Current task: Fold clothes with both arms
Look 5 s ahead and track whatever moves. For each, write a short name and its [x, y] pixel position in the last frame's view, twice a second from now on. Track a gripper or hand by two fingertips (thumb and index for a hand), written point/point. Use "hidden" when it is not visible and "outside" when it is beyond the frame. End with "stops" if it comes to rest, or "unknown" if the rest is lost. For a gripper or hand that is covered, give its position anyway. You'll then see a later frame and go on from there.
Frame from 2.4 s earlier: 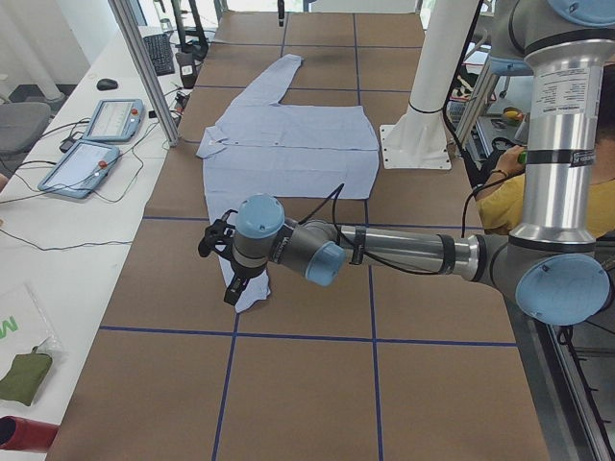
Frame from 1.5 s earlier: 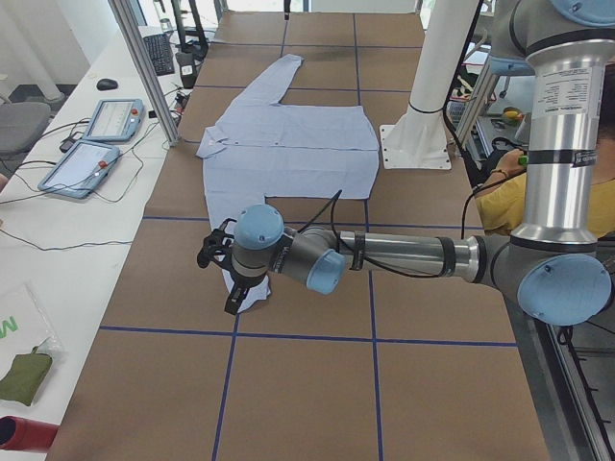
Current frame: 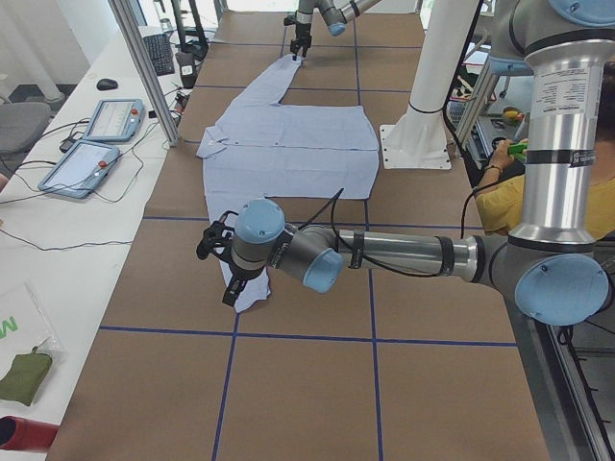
hand on the left: [512, 150]/[509, 140] [513, 150]/[509, 141] [513, 150]/[509, 142] [513, 150]/[509, 143] [513, 150]/[509, 144] [512, 151]/[509, 144] [512, 150]/[509, 143] [511, 149]/[508, 142] [510, 152]/[507, 146] [502, 154]/[498, 149] [489, 154]/[485, 148]
hand on the right: [519, 154]/[523, 141] [517, 154]/[519, 143] [515, 154]/[514, 145] [514, 154]/[511, 147] [513, 154]/[511, 146] [513, 154]/[511, 146] [513, 153]/[511, 145] [513, 152]/[510, 144] [513, 155]/[510, 148] [511, 154]/[511, 146] [506, 145]/[510, 134]
robot's left gripper: [232, 298]/[248, 268] [232, 297]/[248, 267] [232, 295]/[248, 266] [232, 294]/[248, 264] [231, 291]/[247, 261] [231, 289]/[247, 259] [231, 286]/[248, 257] [232, 284]/[248, 255] [232, 280]/[249, 251] [234, 276]/[250, 247] [234, 274]/[250, 246]
robot's right gripper: [295, 60]/[304, 57] [298, 60]/[306, 57] [298, 60]/[306, 57] [301, 60]/[303, 59] [299, 56]/[299, 56] [283, 55]/[283, 55] [262, 77]/[263, 77] [254, 107]/[254, 107] [258, 129]/[259, 129] [260, 136]/[260, 136] [259, 141]/[260, 140]

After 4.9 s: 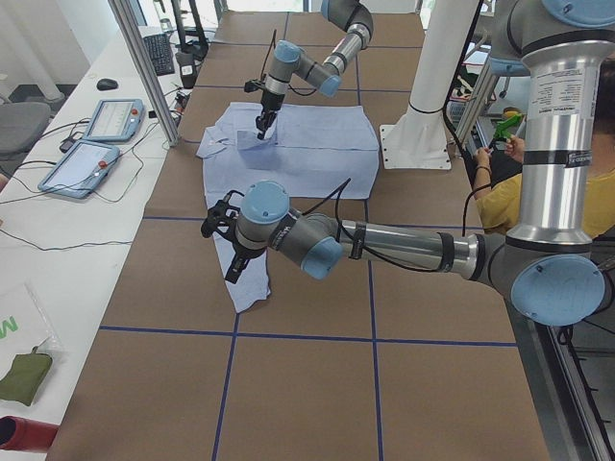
hand on the left: [489, 154]/[484, 148] [490, 155]/[485, 149] [496, 144]/[491, 137] [495, 145]/[491, 138] outside outside outside outside outside outside outside
hand on the right: [507, 147]/[511, 136] [503, 139]/[507, 128] outside outside outside outside [541, 134]/[544, 124] [539, 137]/[541, 128] [537, 140]/[539, 132] [534, 140]/[536, 132] [530, 138]/[529, 127]
robot's left gripper: [234, 275]/[250, 246] [236, 273]/[252, 245] [244, 279]/[256, 250] [253, 297]/[257, 269] [260, 295]/[259, 268] [259, 300]/[258, 276] [255, 303]/[255, 283] [259, 303]/[258, 285] [260, 300]/[260, 291] [257, 280]/[257, 279] [230, 215]/[230, 215]
robot's right gripper: [259, 139]/[260, 138] [258, 145]/[266, 141] [256, 143]/[266, 139] [248, 125]/[262, 122] [244, 114]/[257, 111] [243, 113]/[256, 110] [244, 113]/[257, 110] [244, 113]/[257, 111] [244, 114]/[258, 111] [243, 112]/[257, 109] [242, 85]/[256, 84]

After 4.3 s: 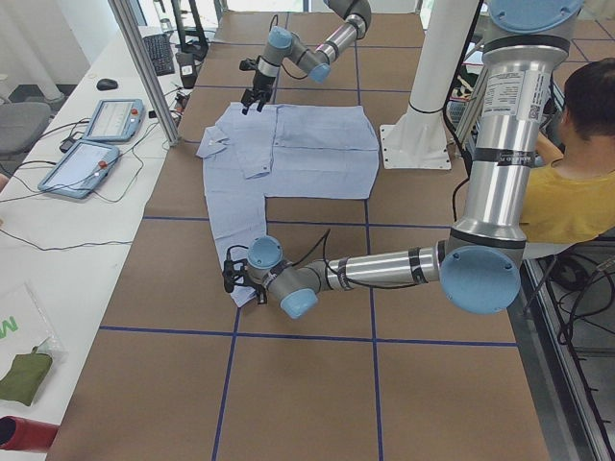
light blue shirt: [274, 169] [277, 164] [281, 159] [283, 155] [286, 153] stops
hand on the right: [536, 141]/[539, 134] [531, 139]/[532, 129] [527, 136]/[525, 125] stops
robot's left gripper: [259, 290]/[259, 289] [242, 247]/[242, 247] [229, 173]/[229, 173] [249, 126]/[249, 125] [263, 105]/[263, 105] [270, 103]/[270, 103] [275, 101]/[275, 99] [278, 104]/[278, 91] [289, 121]/[289, 106] [290, 138]/[290, 123] [295, 146]/[293, 123]
robot's right gripper: [244, 114]/[258, 111] [242, 99]/[256, 98] [243, 67]/[255, 66] [247, 55]/[258, 53] [249, 54]/[260, 52] [250, 53]/[261, 52] [252, 52]/[263, 51] [255, 56]/[266, 55] [280, 84]/[292, 82] [330, 107]/[340, 104] [349, 107]/[359, 103]

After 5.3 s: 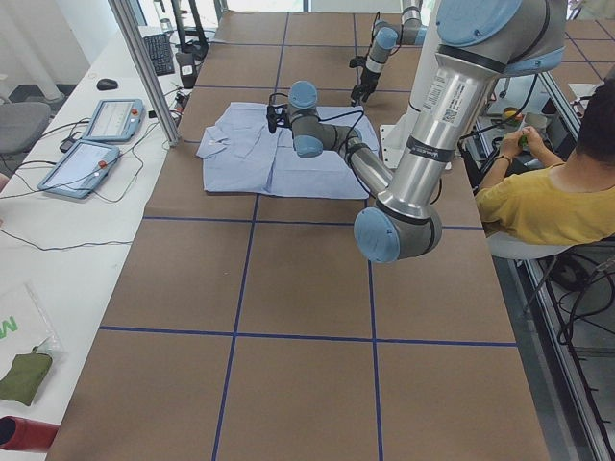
robot's left gripper: [295, 146]/[293, 123] [295, 148]/[293, 126] [295, 149]/[293, 126] [295, 149]/[292, 127] [310, 153]/[306, 131] [342, 173]/[336, 152] [355, 192]/[348, 173] [364, 200]/[357, 183] [367, 203]/[361, 189] [363, 197]/[362, 195] [366, 184]/[366, 183]

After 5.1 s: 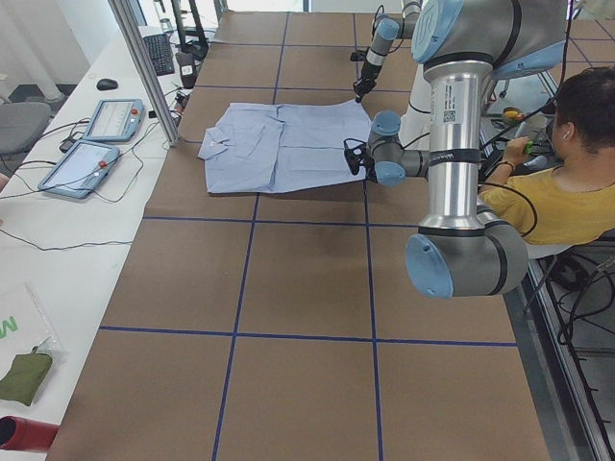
light blue shirt: [285, 147] [277, 147] [268, 147] [261, 147] [258, 146] [256, 145] [254, 145] stops
hand on the right: outside outside [519, 167]/[528, 158] [519, 167]/[528, 158] [525, 157]/[533, 148] [541, 133]/[548, 124] [557, 110]/[563, 99] outside outside outside outside
robot's left gripper: [367, 178]/[367, 178] [349, 157]/[349, 157] [318, 148]/[318, 148] [305, 146]/[305, 146] [296, 146]/[296, 146] [265, 153]/[264, 152] [243, 163]/[243, 162] [230, 168]/[229, 167] [220, 172]/[219, 171] [210, 181]/[209, 180] [212, 189]/[204, 176]
robot's right gripper: [357, 102]/[357, 102] [340, 87]/[340, 87] [317, 71]/[317, 71] [303, 60]/[303, 60] [292, 61]/[292, 62] [274, 64]/[275, 64] [262, 73]/[263, 74] [253, 85]/[253, 85] [244, 94]/[244, 94] [232, 94]/[237, 95] [222, 84]/[239, 90]

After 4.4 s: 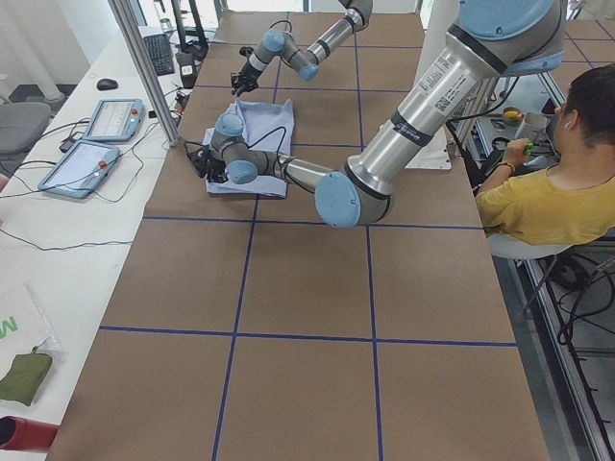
light blue shirt: [251, 149] [251, 149] [251, 149] [251, 149] [251, 149] [251, 149] [254, 147] [270, 141] [307, 130] [318, 127] [318, 127]
hand on the right: outside outside outside outside [546, 140]/[552, 134] [548, 139]/[553, 132] [545, 137]/[551, 130] [533, 138]/[540, 131] [522, 147]/[526, 134] [521, 152]/[524, 138] [524, 156]/[528, 142]
robot's left gripper: [210, 180]/[210, 179] [212, 188]/[205, 178] [216, 186]/[204, 166] [217, 181]/[206, 160] [217, 180]/[206, 160] [217, 180]/[206, 159] [218, 179]/[206, 158] [218, 173]/[207, 152] [228, 162]/[218, 141] [260, 159]/[250, 137] [301, 171]/[292, 150]
robot's right gripper: [234, 94]/[236, 95] [222, 86]/[238, 91] [249, 86]/[265, 92] [276, 94]/[291, 98] [281, 99]/[295, 102] [285, 104]/[291, 105] [288, 102]/[288, 102] [316, 96]/[316, 96] [367, 94]/[367, 94] [366, 90]/[375, 88] [321, 83]/[335, 85]

